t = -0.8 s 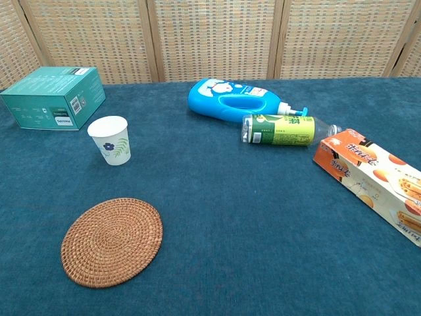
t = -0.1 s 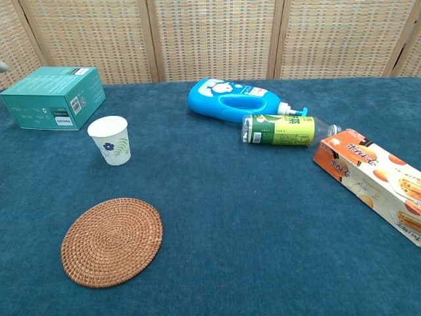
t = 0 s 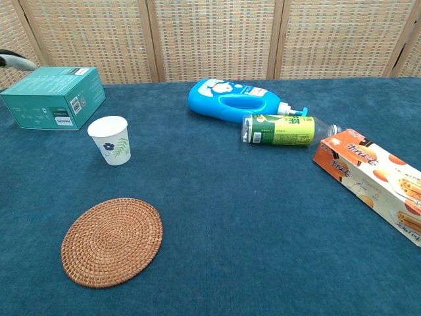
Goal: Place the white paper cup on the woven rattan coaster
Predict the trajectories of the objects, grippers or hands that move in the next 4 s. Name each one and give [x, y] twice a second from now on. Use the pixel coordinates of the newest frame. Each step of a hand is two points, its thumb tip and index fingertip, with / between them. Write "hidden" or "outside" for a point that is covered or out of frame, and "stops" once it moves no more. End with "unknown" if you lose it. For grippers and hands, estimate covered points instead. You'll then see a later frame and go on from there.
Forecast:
white floral paper cup: [111, 140] [111, 140] [111, 138] [111, 133] [104, 147] [97, 196] [103, 219] stops
silver five-fingered robot hand: [0, 132]/[36, 68] [72, 140]/[115, 87] [93, 145]/[125, 106] [109, 147]/[133, 118] [98, 165]/[134, 130] [87, 218]/[137, 179] [91, 241]/[141, 203] [82, 230]/[157, 165] [13, 155]/[66, 65]

